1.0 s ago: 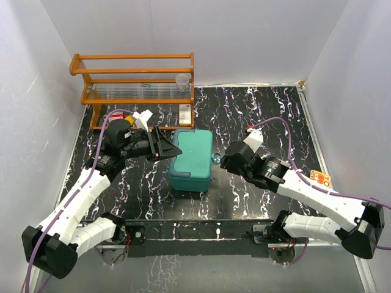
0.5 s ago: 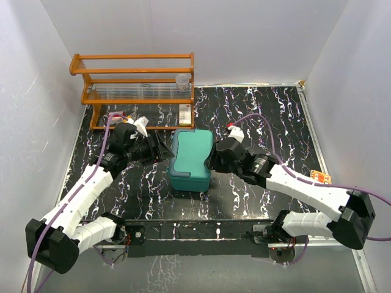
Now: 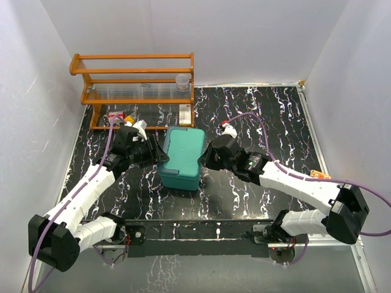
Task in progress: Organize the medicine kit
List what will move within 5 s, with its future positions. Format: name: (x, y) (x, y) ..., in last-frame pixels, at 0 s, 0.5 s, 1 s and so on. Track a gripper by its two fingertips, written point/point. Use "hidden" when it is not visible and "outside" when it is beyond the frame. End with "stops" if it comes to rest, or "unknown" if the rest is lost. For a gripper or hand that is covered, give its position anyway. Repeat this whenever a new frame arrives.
robot's right gripper: (199, 160)/(200, 160) (204, 149)/(219, 155) (207, 147)/(223, 155) (200, 149)/(214, 156) (196, 151)/(208, 159) (194, 150)/(204, 159) (195, 152)/(202, 159) (194, 150)/(203, 157) stops

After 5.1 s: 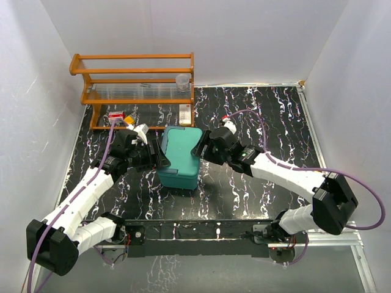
robot's left gripper: (157, 166)/(170, 163) (157, 166)/(170, 164) (157, 166)/(169, 164) (157, 167)/(169, 165) (157, 167)/(169, 165) (156, 167)/(169, 165) (156, 167)/(169, 165) (156, 167)/(169, 165) (150, 164)/(166, 161) (126, 158)/(146, 154) (90, 161)/(113, 161)
robot's right gripper: (193, 151)/(205, 156) (189, 152)/(205, 155) (190, 152)/(206, 156) (192, 152)/(205, 155) (195, 152)/(208, 154) (193, 152)/(203, 153) (188, 152)/(202, 154) (186, 152)/(200, 155) (191, 153)/(207, 156) (229, 154)/(249, 156) (270, 145)/(292, 150)

